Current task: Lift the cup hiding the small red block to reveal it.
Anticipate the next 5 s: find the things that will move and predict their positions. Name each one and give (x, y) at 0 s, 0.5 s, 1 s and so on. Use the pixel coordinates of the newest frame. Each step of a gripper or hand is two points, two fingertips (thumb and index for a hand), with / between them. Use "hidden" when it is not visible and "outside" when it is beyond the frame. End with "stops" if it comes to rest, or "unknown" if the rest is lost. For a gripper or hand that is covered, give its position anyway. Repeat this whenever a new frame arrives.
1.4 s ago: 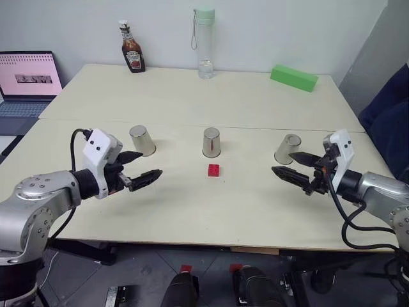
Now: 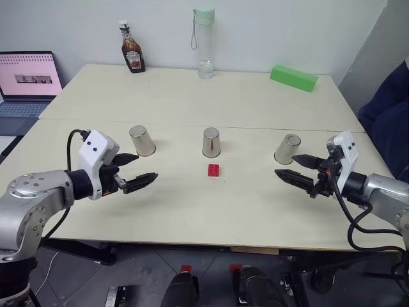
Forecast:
small red block: (213, 170) (213, 170) hidden hidden hidden hidden hidden hidden hidden hidden (282, 153)
steel cup: (212, 143) (212, 143) (213, 154) (210, 141) (250, 134) hidden (286, 149) (286, 149) (286, 149) (286, 149) (306, 144)
steel cup: (288, 149) (288, 149) (288, 149) (286, 149) (248, 155) (212, 143) stops
left gripper: (139, 157)/(158, 175) (139, 156)/(158, 174) (140, 155)/(158, 174) (141, 153)/(160, 172) (141, 153)/(160, 171) (141, 153)/(159, 171) (141, 153)/(159, 171) (185, 142)/(201, 166) (213, 141)/(228, 167) (216, 143)/(231, 169) (216, 145)/(231, 170)
right gripper: (291, 157)/(274, 171) (291, 157)/(274, 170) (291, 157)/(274, 170) (291, 157)/(273, 170) (291, 157)/(273, 170) (290, 156)/(273, 169) (290, 158)/(273, 171) (303, 156)/(282, 165) (298, 148)/(279, 156) (295, 142)/(277, 148) (316, 135)/(297, 140)
hand on the left: outside (222, 148)/(198, 141) (224, 161)/(202, 159) (219, 150)/(201, 148) (259, 142)/(239, 141) outside (304, 141)/(281, 132) outside outside outside outside
hand on the right: outside (357, 114)/(356, 124) (323, 118)/(321, 126) (294, 132)/(286, 140) (257, 146)/(243, 157) (216, 144)/(202, 152) outside outside outside outside outside

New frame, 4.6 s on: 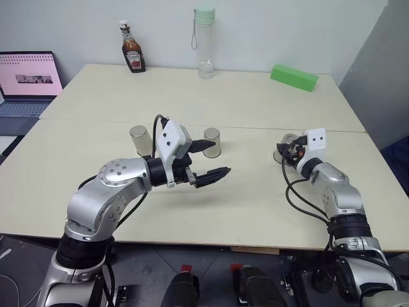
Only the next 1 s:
steel cup: (286, 149) (311, 143) (313, 161)
left gripper: (216, 143)/(231, 169) (215, 146)/(231, 171) (225, 148)/(238, 174)
right gripper: (295, 141)/(277, 146) (321, 134)/(302, 138) (320, 148)/(301, 157)

